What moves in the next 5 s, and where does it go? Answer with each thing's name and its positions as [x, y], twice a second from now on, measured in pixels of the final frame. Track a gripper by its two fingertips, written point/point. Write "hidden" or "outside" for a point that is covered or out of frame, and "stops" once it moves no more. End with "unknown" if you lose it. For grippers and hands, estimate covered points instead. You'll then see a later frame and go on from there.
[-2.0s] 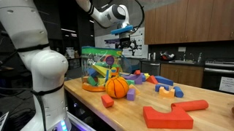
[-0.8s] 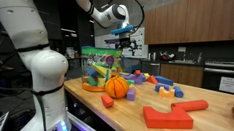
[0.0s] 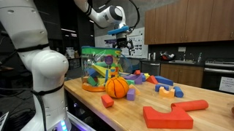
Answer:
clear toy tub with green rim: [101, 69] [101, 69] [101, 69] [99, 68] [97, 67] [95, 67] [94, 66] [93, 66] [92, 66] stops
gripper: [130, 56]/[118, 58] [124, 58]/[117, 59] [119, 58]/[118, 58] [116, 55]/[116, 55] [111, 54]/[111, 54] [109, 54]/[109, 54] [109, 54]/[109, 54] [106, 52]/[106, 52] [105, 53]/[105, 53] [104, 53]/[104, 53] [109, 52]/[107, 53]

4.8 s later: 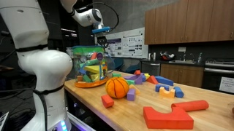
gripper: [105, 53]/[105, 53] [112, 51]/[108, 52] [113, 51]/[106, 52] [114, 50]/[105, 52] [114, 49]/[105, 51] [115, 31]/[105, 35] [127, 32]/[116, 35] [139, 49]/[127, 49] [146, 60]/[135, 59] [150, 64]/[138, 63] [142, 64]/[131, 63]

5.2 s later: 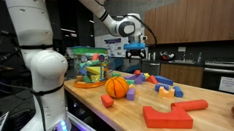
gripper: [141, 63]/[131, 63] [139, 66]/[128, 66] [138, 78]/[128, 76] [144, 81]/[133, 79] [144, 77]/[134, 76] [142, 78]/[136, 78] [142, 78]/[138, 78] [141, 76]/[137, 76] [132, 65]/[128, 66] [128, 53]/[124, 54] [122, 40]/[118, 41]

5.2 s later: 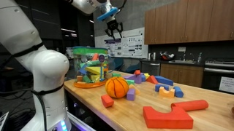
gripper: [122, 39]/[116, 41] [122, 38]/[116, 41] [122, 43]/[112, 47] [122, 53]/[112, 55] [124, 63]/[114, 64] [124, 63]/[114, 64] [123, 68]/[112, 68] [124, 75]/[113, 75] [125, 78]/[115, 78] stops

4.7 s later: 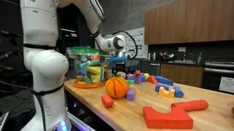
small purple cube: hidden hidden hidden hidden hidden [117, 76] [113, 68] [110, 56] [107, 43] [104, 32] [101, 34]
gripper: [126, 79]/[116, 79] [126, 80]/[116, 80] [127, 80]/[118, 80] [126, 81]/[121, 81] [125, 83]/[120, 83] [124, 80]/[119, 80] [115, 71]/[111, 70] [114, 59]/[109, 59] [112, 46]/[108, 46] [108, 33]/[104, 34] [105, 32]/[101, 34]

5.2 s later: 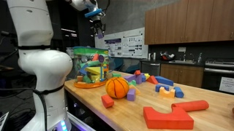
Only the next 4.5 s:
gripper: [104, 35]/[100, 37] [105, 42]/[101, 43] [107, 42]/[100, 43] [107, 41]/[100, 43] [116, 36]/[107, 39] [124, 39]/[115, 40] [131, 46]/[122, 47] [133, 54]/[124, 54] [131, 57]/[123, 57] [131, 60]/[122, 60]

